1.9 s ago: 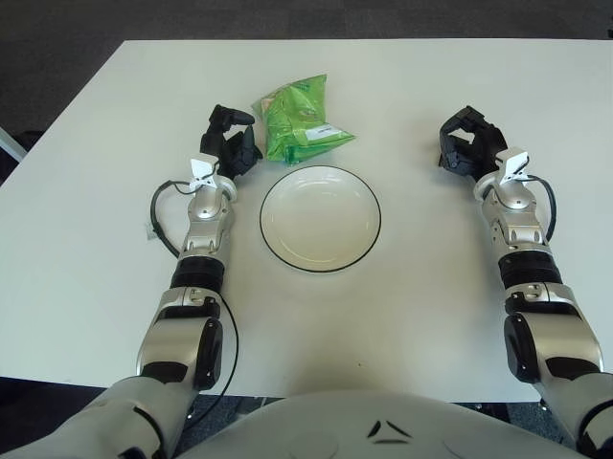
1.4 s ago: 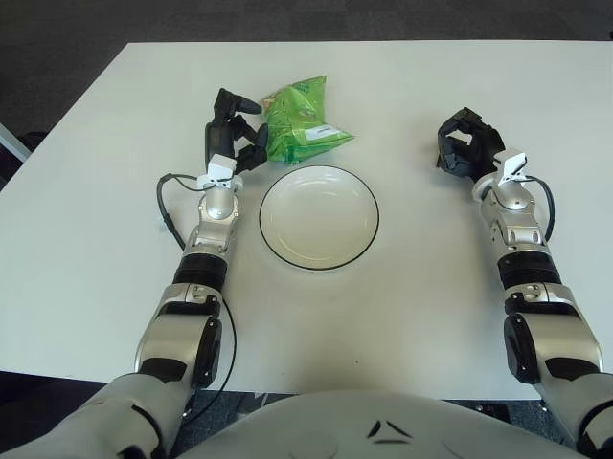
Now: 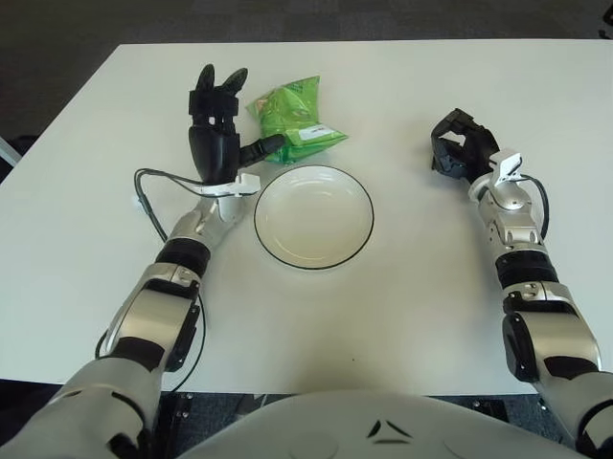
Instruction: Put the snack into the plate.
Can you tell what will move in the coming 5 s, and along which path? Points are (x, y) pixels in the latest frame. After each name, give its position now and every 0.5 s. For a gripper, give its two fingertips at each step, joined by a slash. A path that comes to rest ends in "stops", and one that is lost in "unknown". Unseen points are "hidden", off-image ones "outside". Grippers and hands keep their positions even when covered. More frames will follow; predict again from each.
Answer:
left gripper: (283, 140)/(244, 70) (279, 150)/(251, 75) (275, 161)/(259, 80) (268, 163)/(265, 81) (261, 159)/(270, 78) (259, 153)/(277, 69) (260, 144)/(291, 64) (261, 135)/(307, 66) (271, 135)/(326, 82) (276, 139)/(337, 98) (275, 145)/(335, 100)

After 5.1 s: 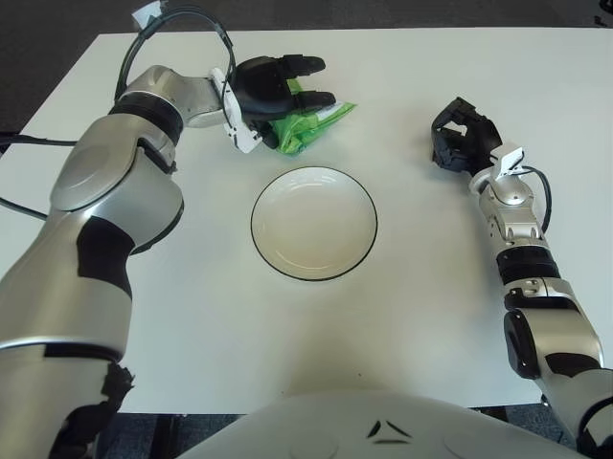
green snack bag: (288, 110) (277, 112) (265, 116) (256, 120) (257, 120) (255, 118) (255, 113) (268, 99) (282, 85) (294, 98) (300, 136)
left gripper: (275, 146)/(334, 99) (277, 149)/(328, 99) (280, 149)/(315, 99) (283, 146)/(297, 96) (287, 142)/(295, 95) (283, 143)/(290, 100) (275, 143)/(287, 95) (272, 135)/(291, 75) (269, 127)/(294, 55) (269, 139)/(304, 70) (269, 168)/(315, 113)
right gripper: (435, 134)/(433, 127) (434, 134)/(432, 128) (432, 136)/(430, 130) (429, 140)/(427, 133) stops

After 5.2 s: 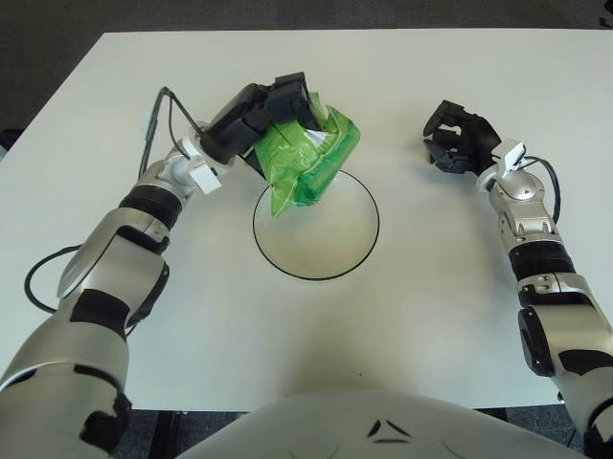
green snack bag: (303, 151) (320, 170) (324, 186) (321, 205) (297, 195) (231, 170) (202, 177) (202, 179) (201, 180) (201, 180) (212, 181)
white plate with dark rim: (315, 225) (319, 228) (320, 230) (321, 231) (315, 218) (316, 187) (331, 171) (342, 172) (344, 179) stops
left gripper: (269, 179)/(320, 130) (282, 192)/(355, 143) (272, 205)/(366, 149) (253, 210)/(365, 158) (234, 203)/(322, 156) (197, 197)/(223, 142) (181, 191)/(190, 150) (182, 192)/(191, 151) (182, 192)/(191, 151) (182, 192)/(191, 151) (232, 170)/(244, 110)

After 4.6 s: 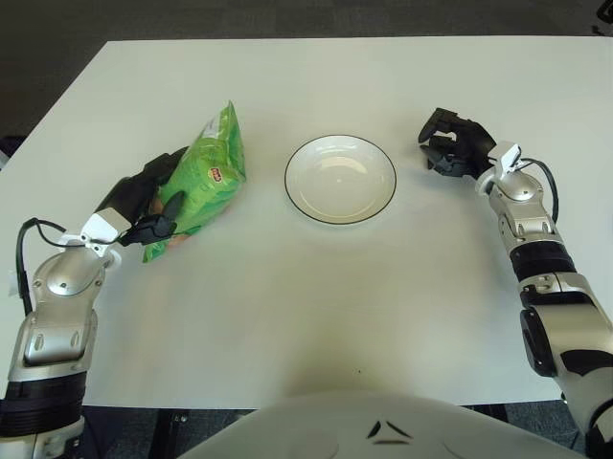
green snack bag: (201, 180) (215, 181) (228, 182) stops
left gripper: (182, 192)/(191, 151) (245, 164)/(257, 100) (307, 137)/(324, 49) (304, 140)/(323, 55) (285, 125)/(295, 53) (277, 133)/(283, 70) (273, 133)/(275, 75) (271, 124)/(269, 59) (259, 87)/(239, 5) (244, 77)/(239, 0) (239, 129)/(252, 62)
right gripper: (420, 146)/(420, 140) (419, 145)/(417, 138) (417, 144)/(415, 137) (417, 144)/(415, 137) (418, 143)/(415, 137) (422, 142)/(423, 134) (426, 132)/(428, 125) (431, 124)/(432, 120) (436, 120)/(435, 117) stops

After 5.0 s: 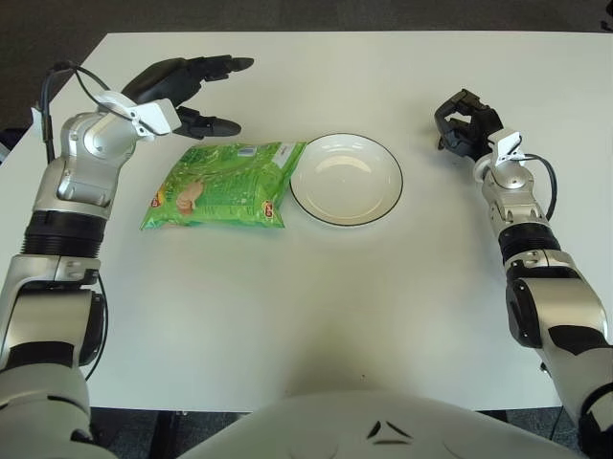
green snack bag: (228, 184) (228, 184) (228, 184) (227, 185) (225, 187) (218, 193) (207, 201) (198, 197) (203, 178) (208, 167) (217, 159)
left gripper: (239, 129)/(252, 62) (238, 151)/(266, 92) (234, 171)/(274, 121) (227, 181)/(271, 139) (221, 184)/(268, 144) (214, 192)/(264, 153) (210, 208)/(256, 162) (216, 210)/(246, 156) (224, 188)/(243, 139) (223, 173)/(232, 126) (228, 165)/(235, 116)

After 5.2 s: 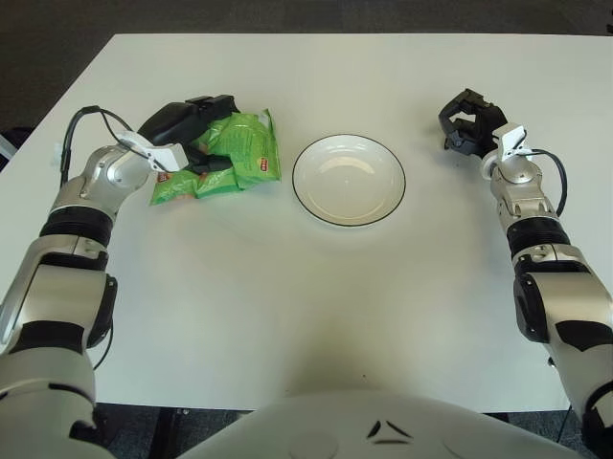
green snack bag: (222, 156) (246, 141) (279, 114) (311, 110) (337, 122) (344, 134) (340, 152) (344, 174) stops
left gripper: (231, 164)/(239, 114) (250, 152)/(260, 98) (279, 129)/(296, 67) (307, 124)/(332, 62) (331, 133)/(363, 75) (340, 143)/(374, 90) (340, 156)/(379, 106) (338, 159)/(395, 109) (329, 129)/(359, 70) (320, 99)/(323, 31) (313, 76)/(295, 0)
right gripper: (442, 120)/(440, 116) (438, 120)/(437, 117) (435, 120)/(437, 117) (433, 120)/(436, 117) (432, 120)/(436, 117) stops

